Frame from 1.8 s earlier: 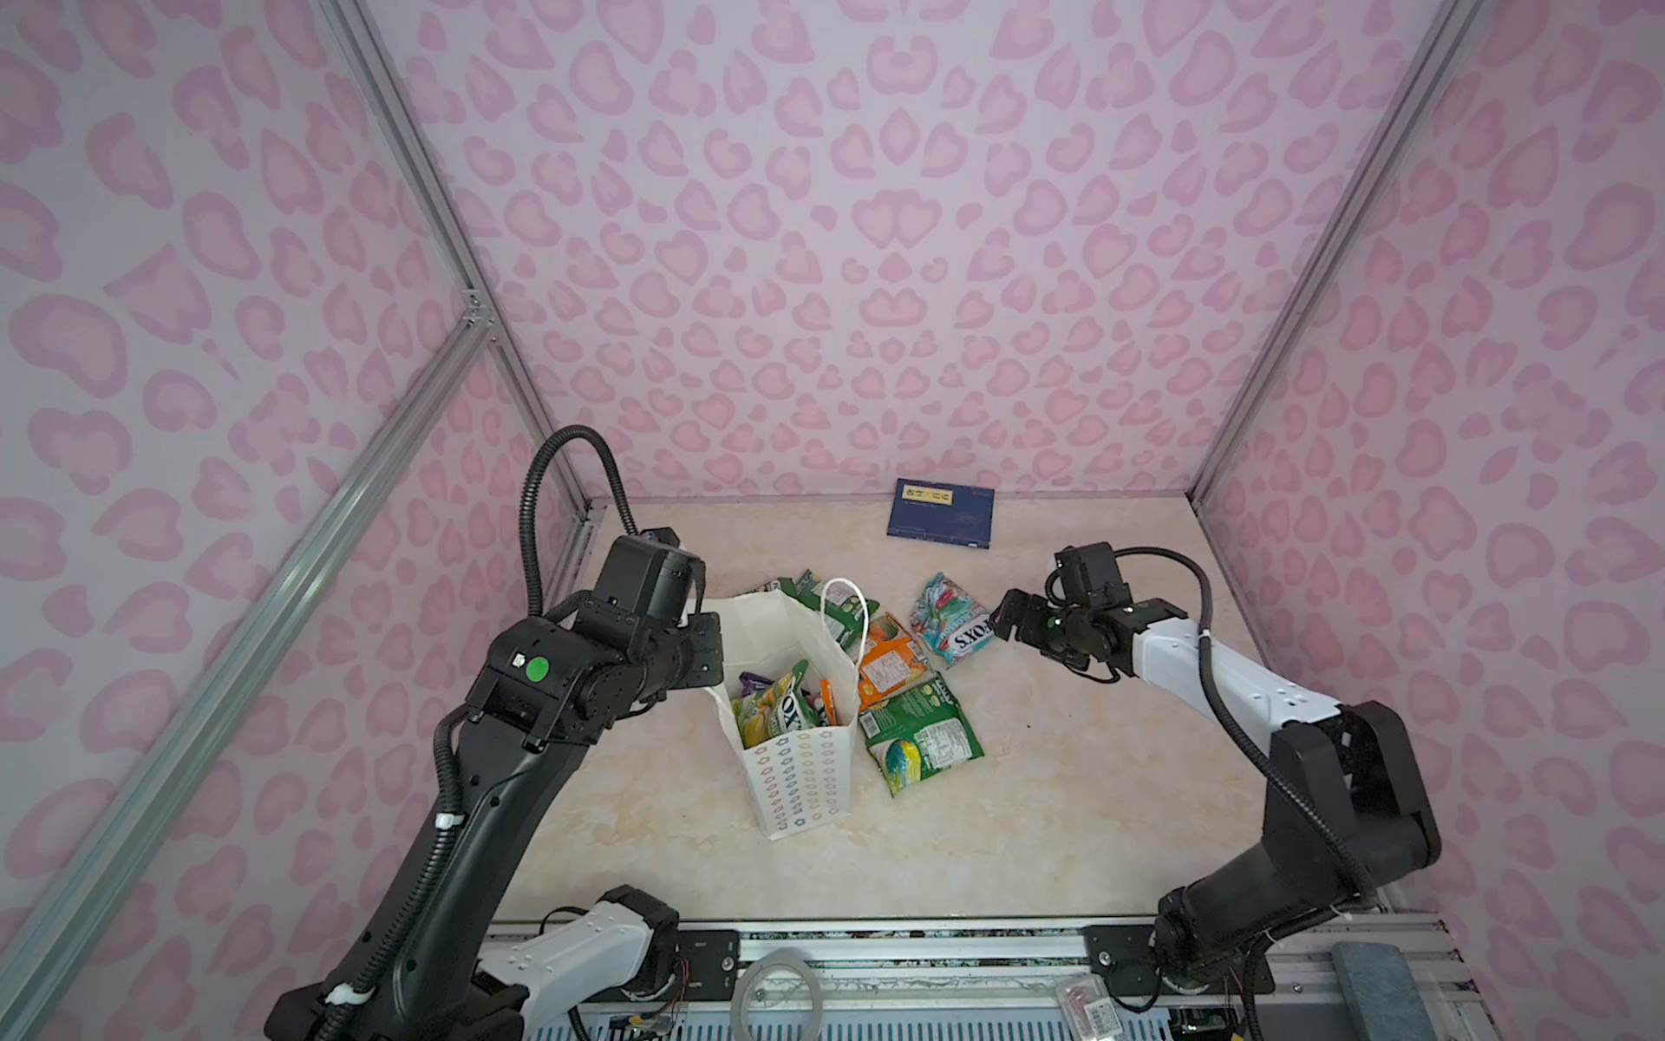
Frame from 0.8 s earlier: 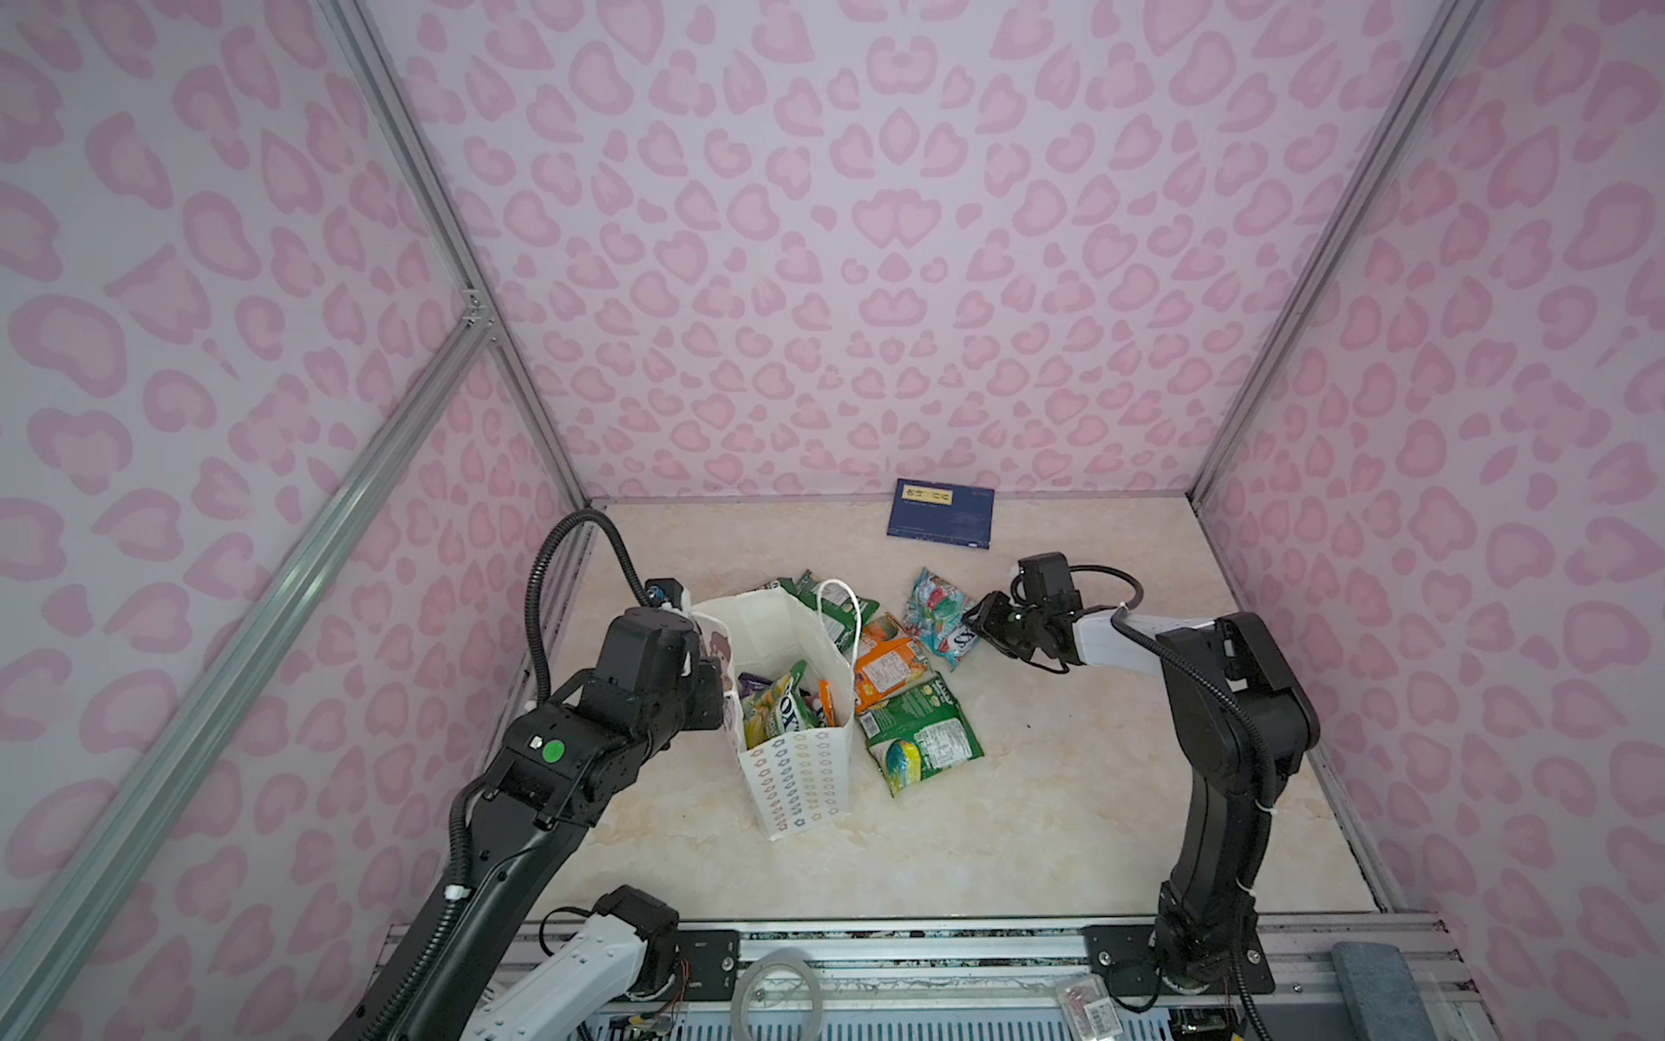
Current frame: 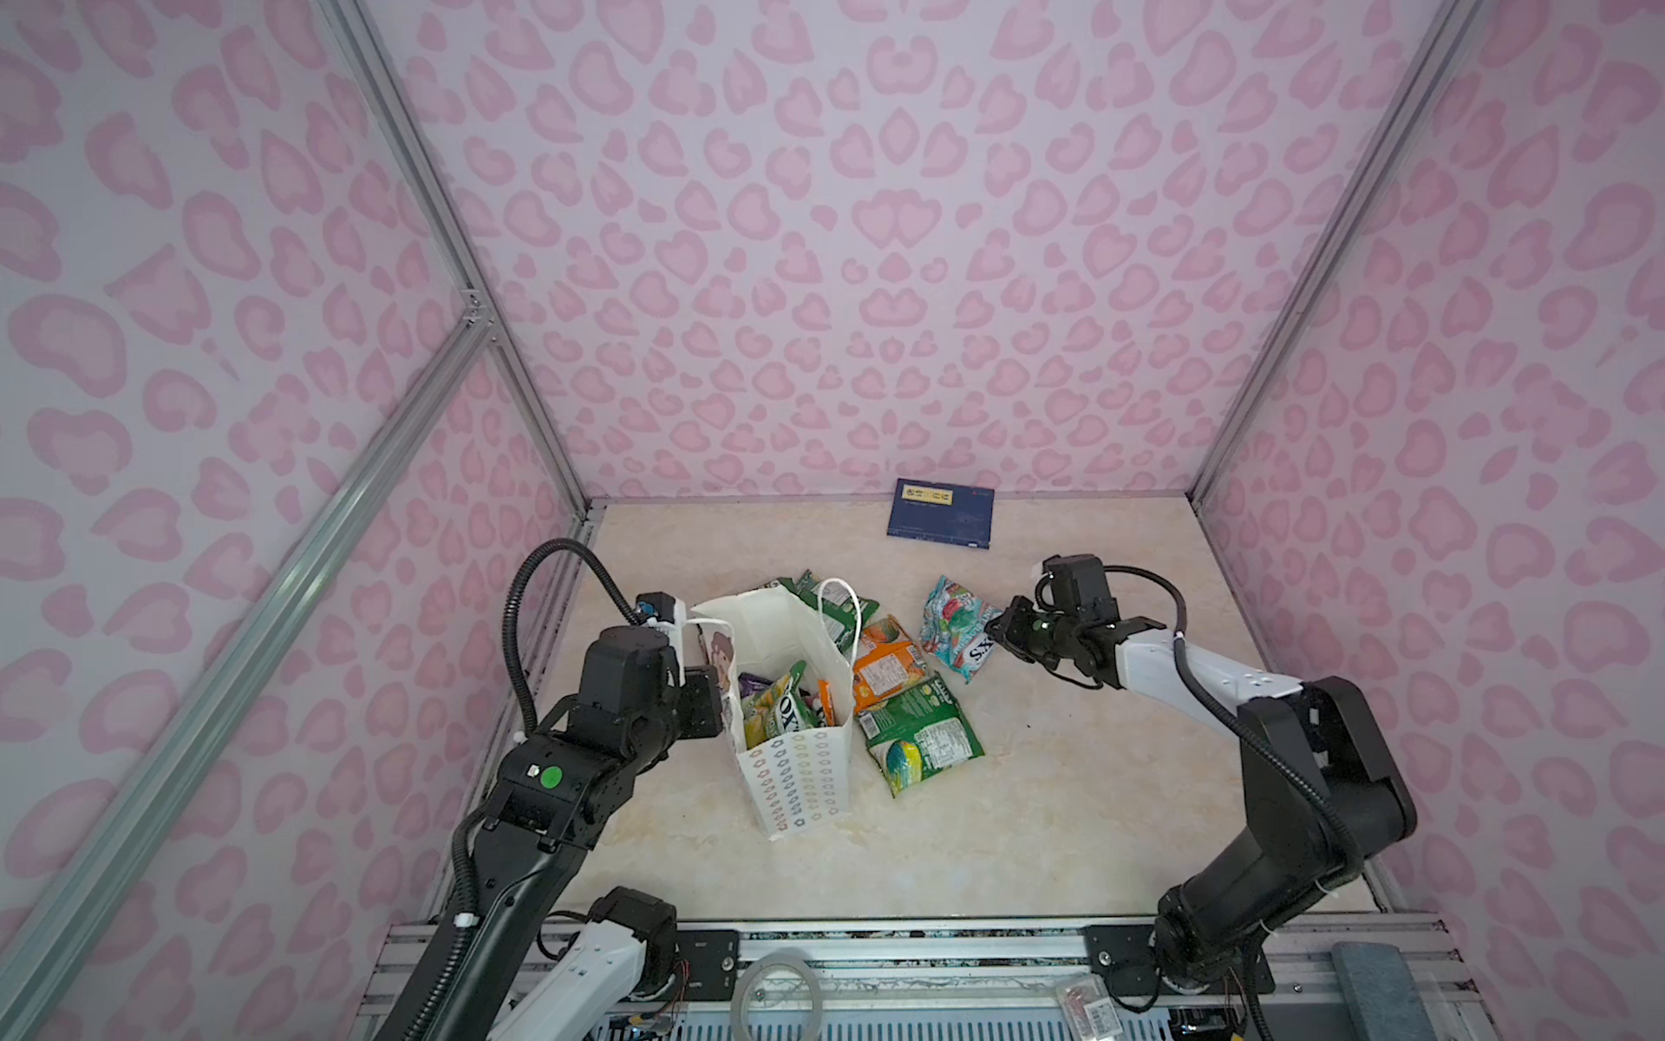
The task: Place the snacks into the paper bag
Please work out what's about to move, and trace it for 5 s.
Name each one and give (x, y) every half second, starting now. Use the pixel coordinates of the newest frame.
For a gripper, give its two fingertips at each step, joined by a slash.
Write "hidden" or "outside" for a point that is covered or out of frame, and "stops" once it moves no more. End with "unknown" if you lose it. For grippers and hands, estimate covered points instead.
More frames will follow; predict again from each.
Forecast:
teal candy packet: (957, 627) (983, 604) (954, 565) (899, 535) (806, 567) (779, 629) (776, 674) (777, 695) stops
robot's right gripper: (986, 627)/(992, 631) (1011, 605)/(1016, 608) (997, 569)/(1004, 570) (941, 525)/(950, 523) (815, 561)/(824, 557) (811, 619)/(819, 616) (813, 658)/(820, 654) (786, 670)/(815, 658) (772, 671)/(832, 626) (894, 624)/(959, 591) (966, 677)/(1018, 678)

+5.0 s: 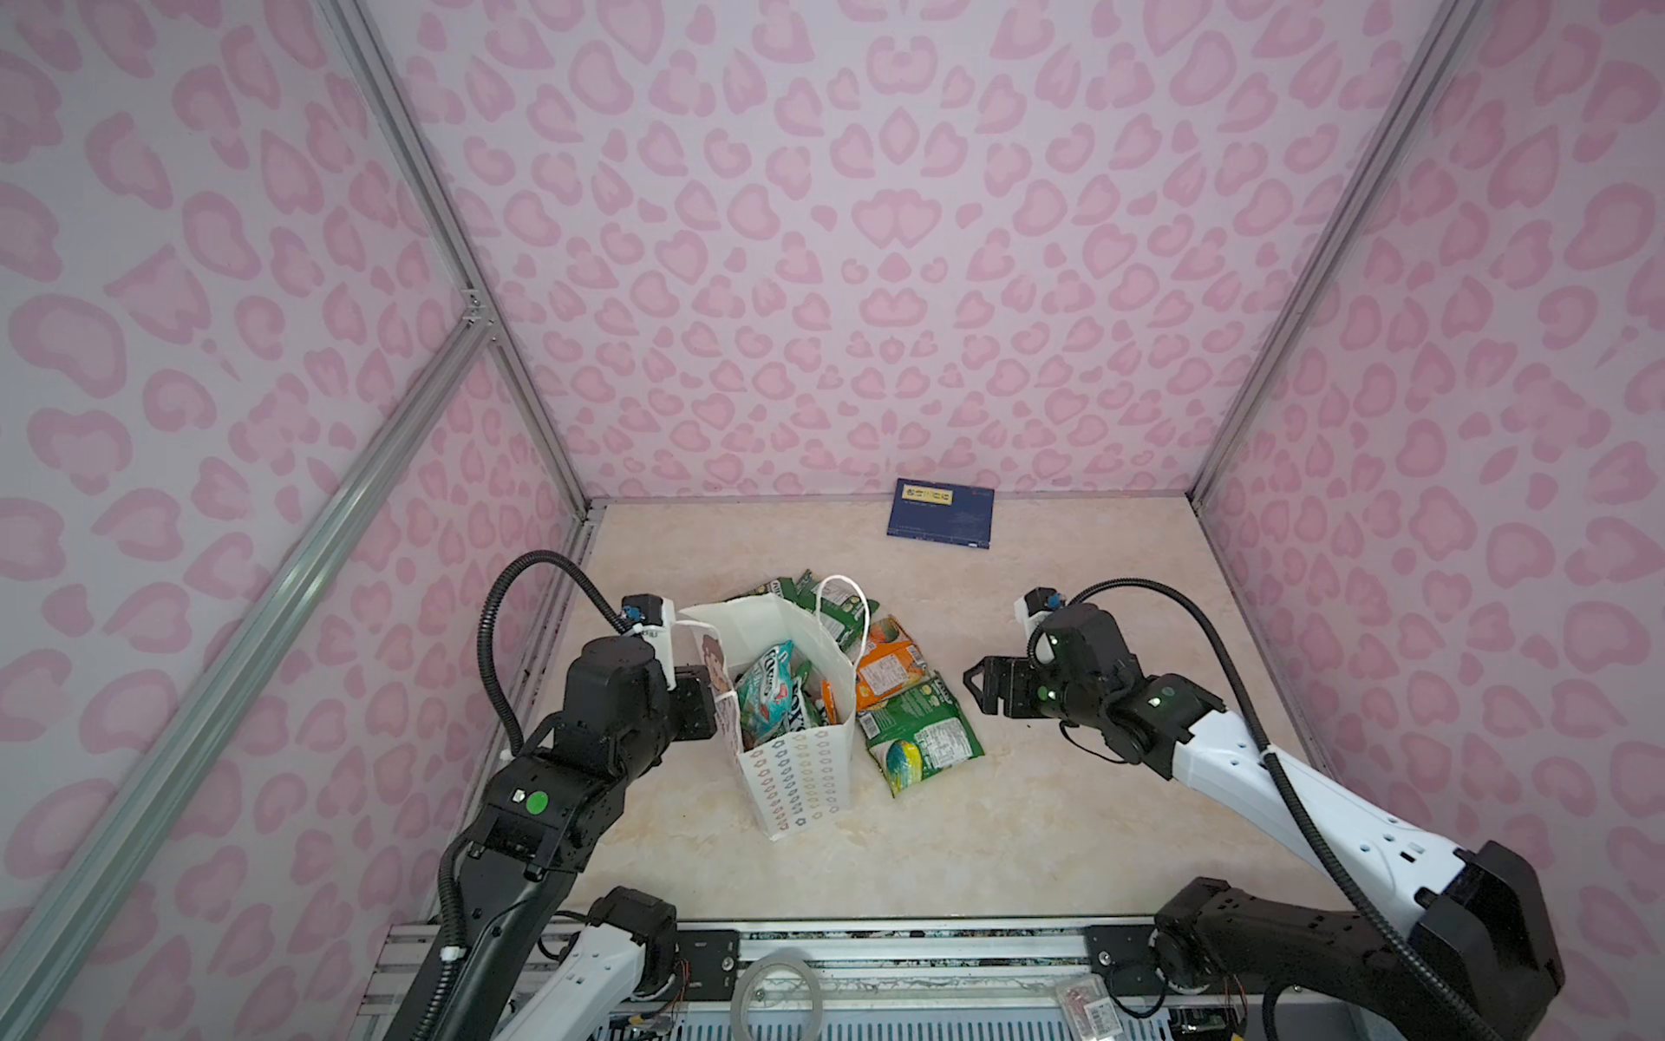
green and yellow candy packet: (918, 734) (918, 734) (918, 734) (918, 734) (920, 723) (956, 694) (969, 660) (941, 601) (865, 523) (788, 558) (793, 619)
robot's right gripper: (966, 677)/(1018, 678) (941, 703)/(975, 706) (944, 701)/(958, 703) (954, 705)/(956, 706) (954, 687)/(955, 687) (961, 660)/(962, 661) (981, 629)/(983, 630) (962, 573)/(963, 573) (868, 478)/(870, 477) (772, 517)/(773, 516) (777, 606)/(779, 605)

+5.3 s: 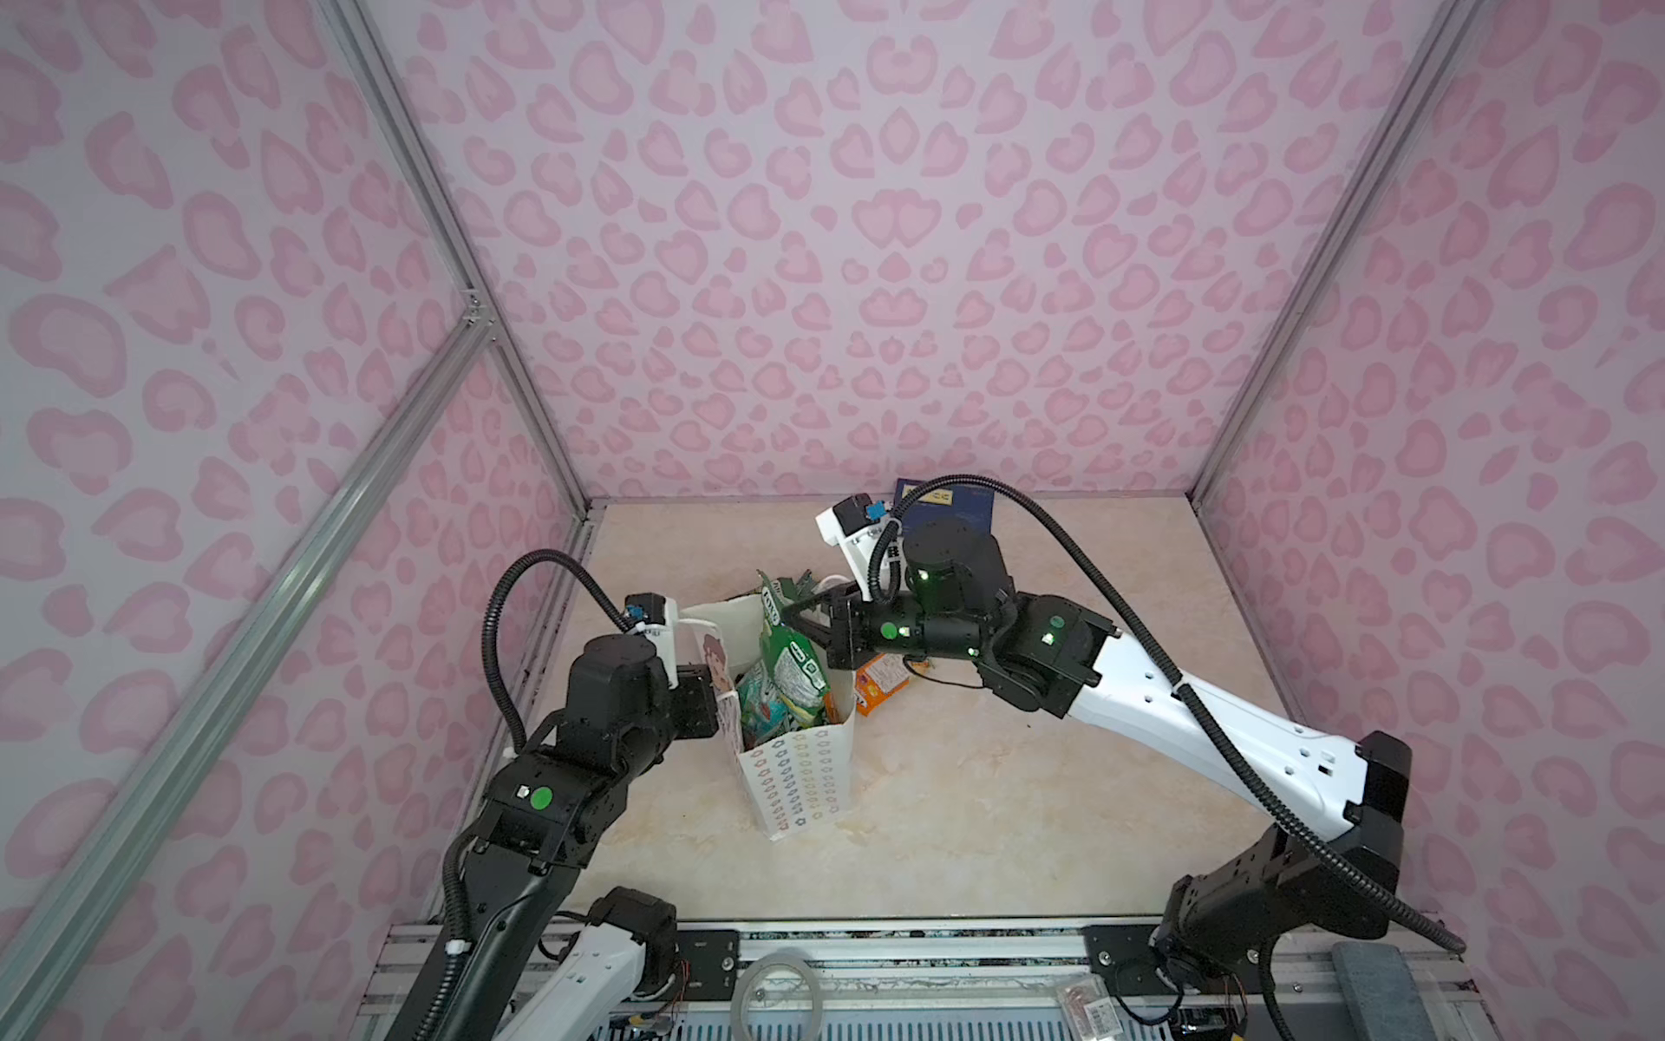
white patterned paper bag: (786, 708) (786, 708) (788, 716) (786, 713) (786, 713) (786, 713) (786, 713) (783, 713) (797, 745) (910, 681) (1001, 642)
green and yellow candy packet: (796, 656) (809, 679) (786, 697) (781, 695) (781, 695) (781, 695) (781, 695) (781, 695) (788, 716) (898, 654) (992, 619)
robot's left gripper: (704, 670)/(706, 670) (704, 670)/(706, 670) (704, 669)/(706, 668) (703, 668)/(705, 668) (702, 668)/(704, 668) (703, 668)/(705, 668) (703, 669)/(705, 668) (702, 669)/(704, 668) (715, 628)/(716, 628) (864, 584)/(866, 585) (1003, 509)/(1005, 509)
robot's right gripper: (784, 614)/(785, 614) (792, 632)/(793, 631) (759, 670)/(761, 669) (721, 681)/(751, 664) (783, 630)/(846, 589) (851, 637)/(926, 595) (829, 646)/(889, 610) (817, 627)/(819, 626) (836, 601)/(838, 600) (935, 545)/(937, 544) (1060, 525)/(1062, 524)

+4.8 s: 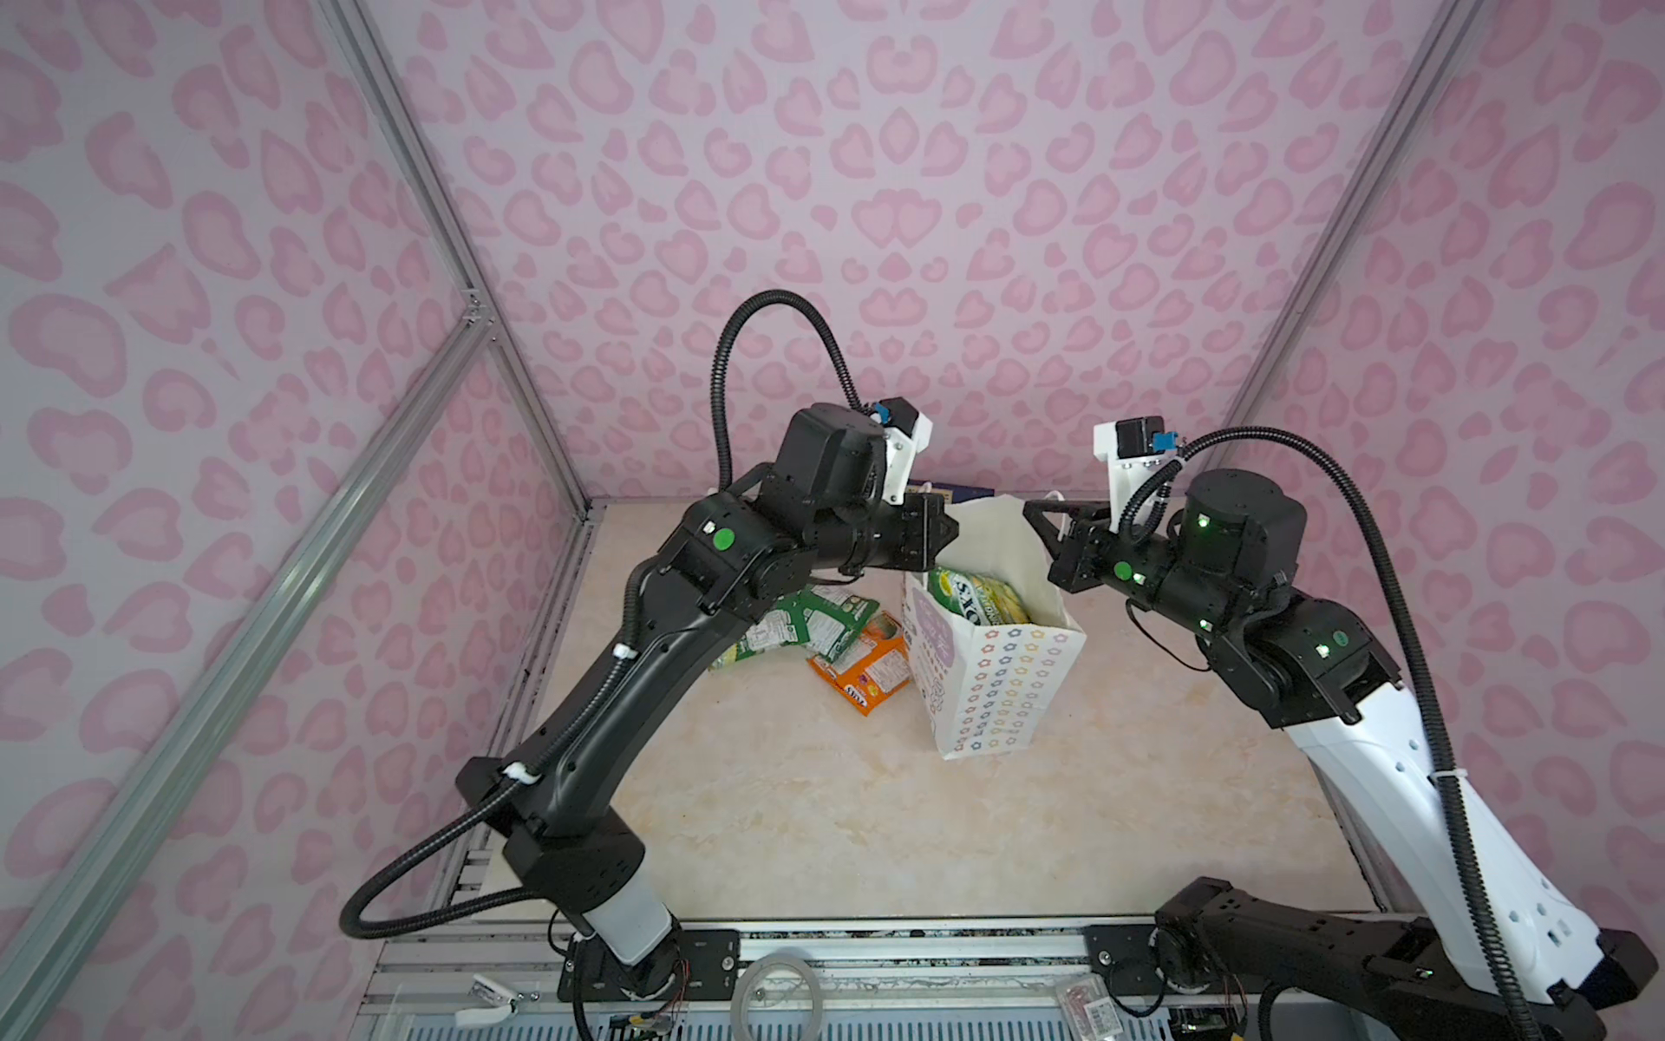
white patterned paper bag: (991, 627) (1015, 664) (1002, 658) (1006, 658) (1009, 661) (1019, 661) (1031, 661) stops
green and yellow candy packet: (978, 604) (1012, 643) (999, 643) (1008, 649) (1011, 653) (1018, 651) (1026, 649) stops
robot's left gripper: (956, 531)/(957, 531) (1013, 546)/(1014, 546) (1007, 567)/(1012, 566) (899, 589)/(969, 581) (887, 588)/(953, 583) (901, 637)/(974, 650) (928, 621)/(1004, 627) (953, 598)/(998, 597) (963, 568)/(1006, 566) (959, 568)/(1003, 569) (938, 547)/(1009, 557)
robot's right gripper: (1023, 507)/(1025, 507) (1066, 572)/(1068, 572) (1066, 537)/(1067, 537) (1082, 525)/(1084, 525) (1084, 526)/(1085, 526) (1095, 554)/(1122, 561) (1111, 590)/(1174, 607) (1120, 628)/(1122, 629) (1103, 605)/(1148, 621) (1118, 607)/(1146, 614) (1126, 617)/(1128, 617)

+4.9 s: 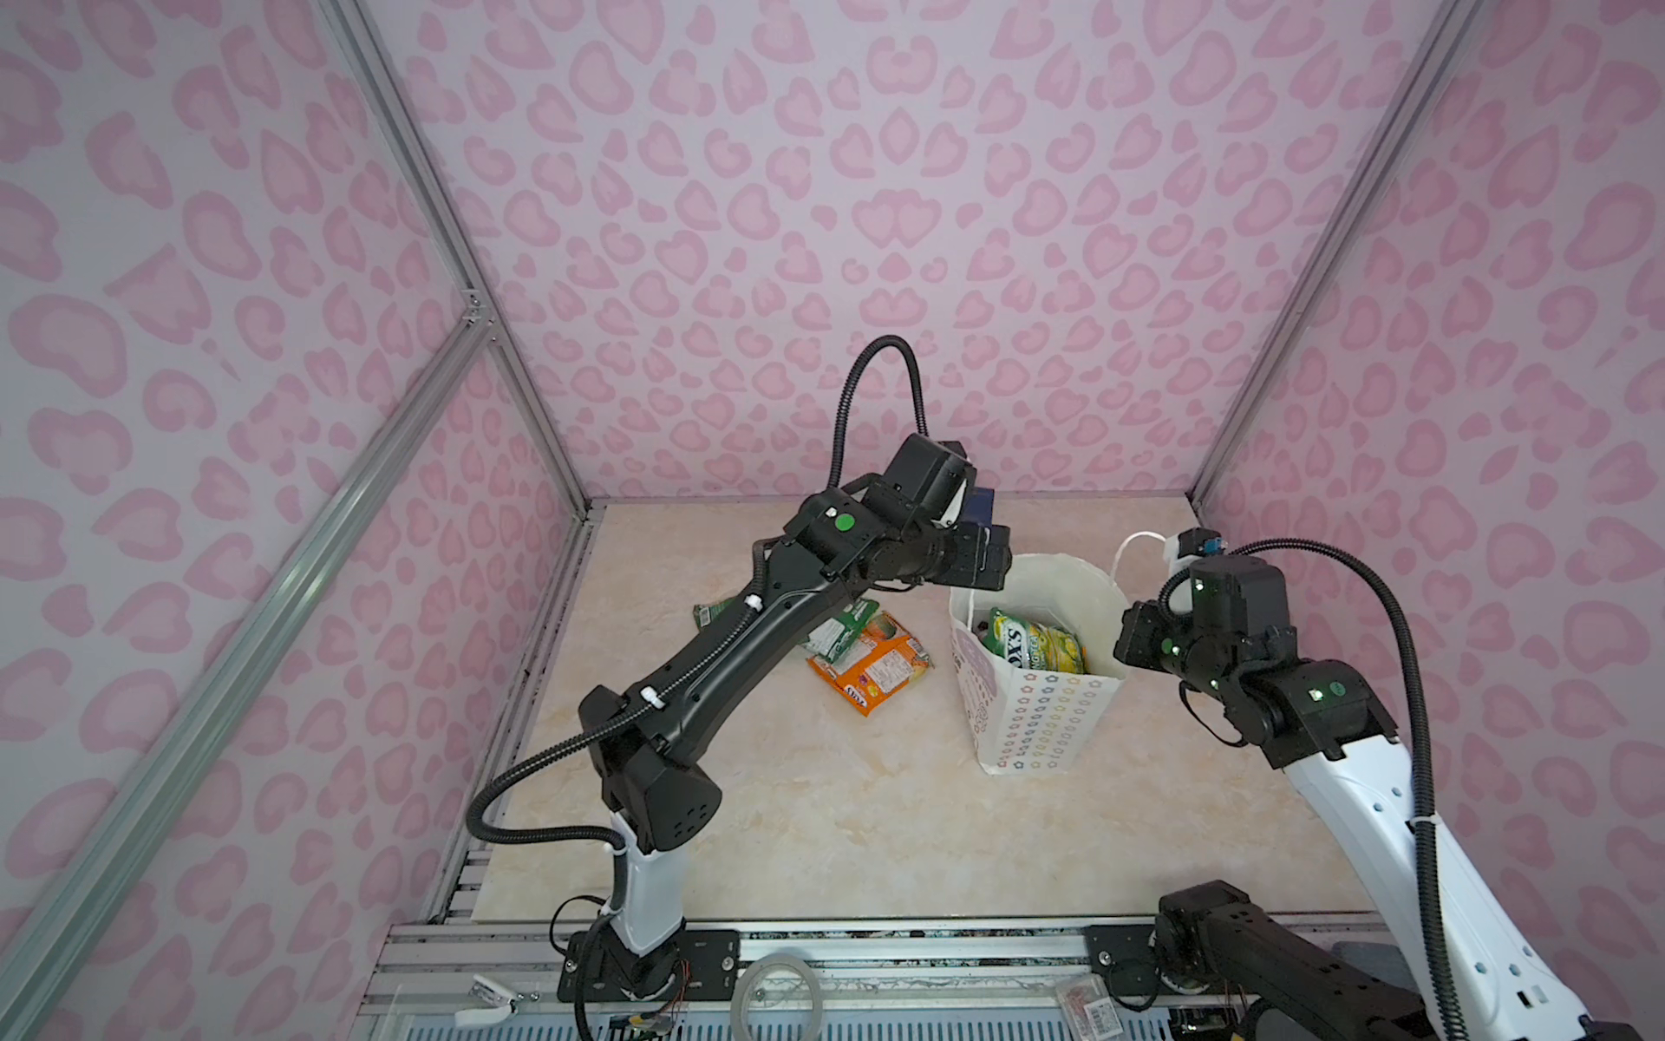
green and yellow candy packet: (760, 619) (760, 619) (760, 619) (760, 619) (764, 618) (779, 619) (791, 621) (776, 614) (843, 595) (965, 568) (1044, 566)
robot's left gripper: (939, 555)/(1010, 562) (833, 599)/(896, 610) (719, 651)/(765, 613) (684, 632)/(729, 595) (704, 646)/(739, 619) (735, 644)/(756, 629) (757, 639)/(761, 636) (746, 622)/(750, 618) (760, 603)/(765, 600) (866, 555)/(872, 555) (1038, 569)/(1045, 571)

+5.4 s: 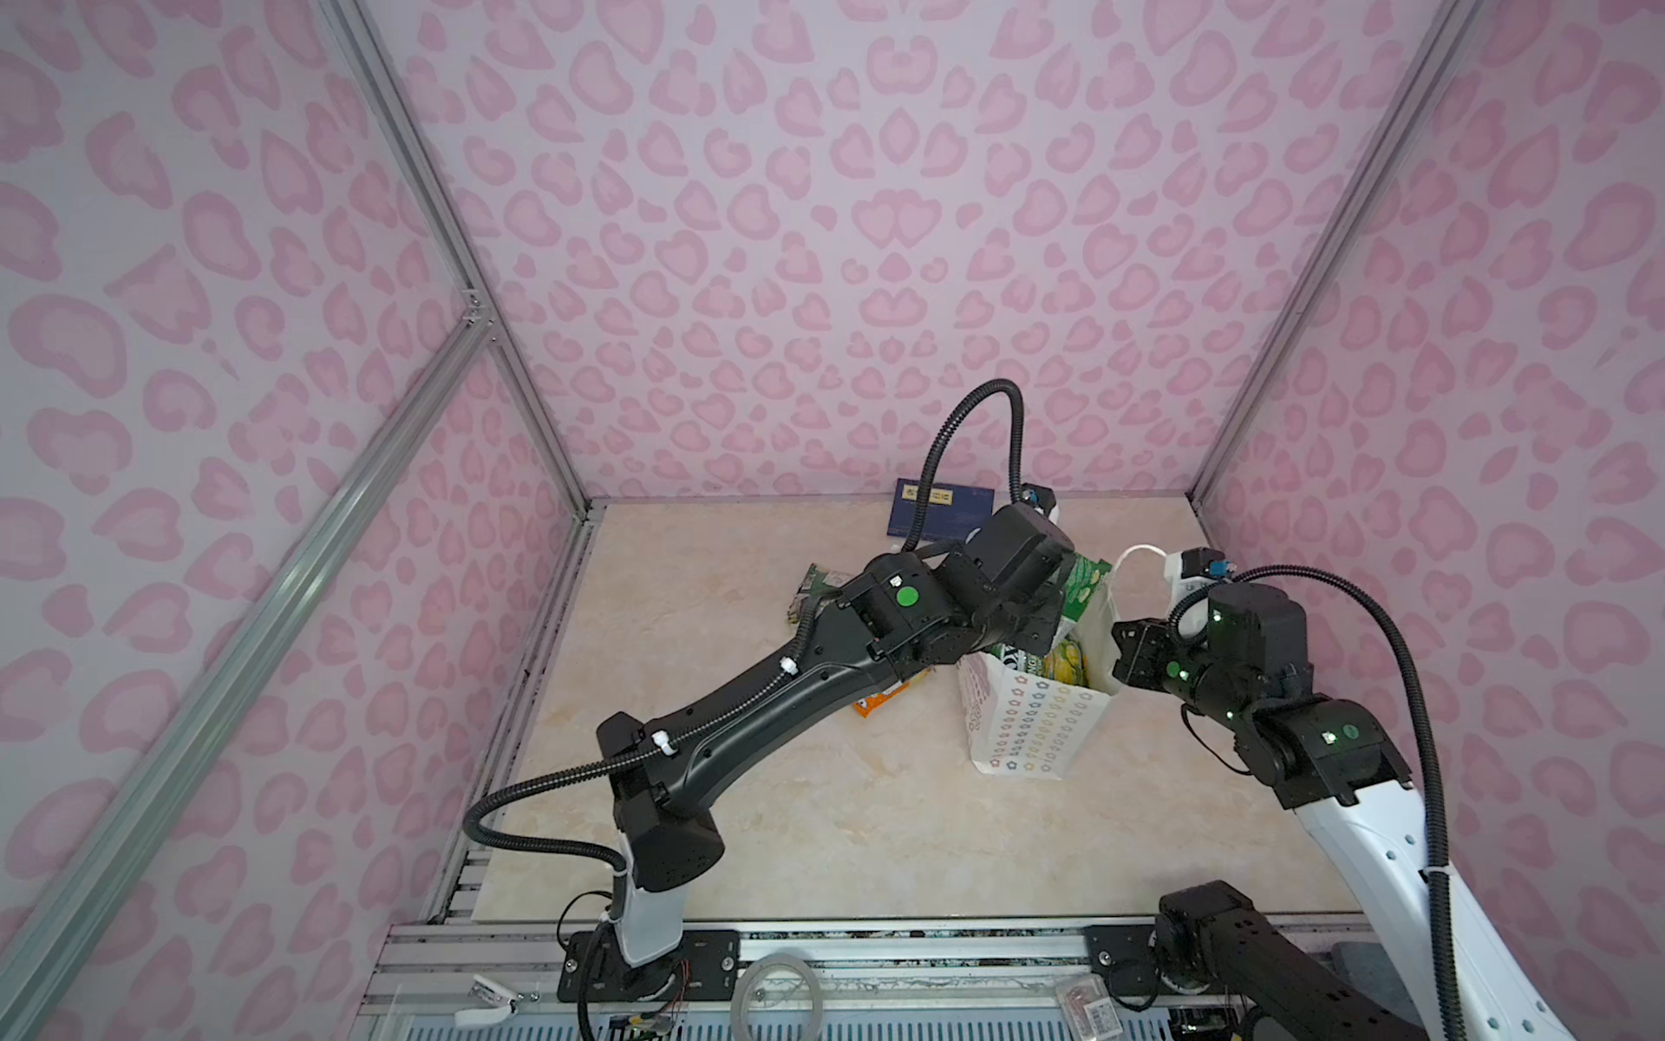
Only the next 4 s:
green and yellow candy packet: (1056, 593) (1069, 619) (1073, 640) (1068, 647) (1061, 642) stops
robot's left gripper: (1033, 596)/(1040, 598) (1039, 626)/(1046, 628) (1053, 636)/(1060, 639) (1035, 638)/(1067, 650) (1072, 613)/(1151, 648) (931, 603)/(1005, 631) (786, 615)/(851, 605) (789, 617)/(846, 608) (782, 613)/(837, 603)

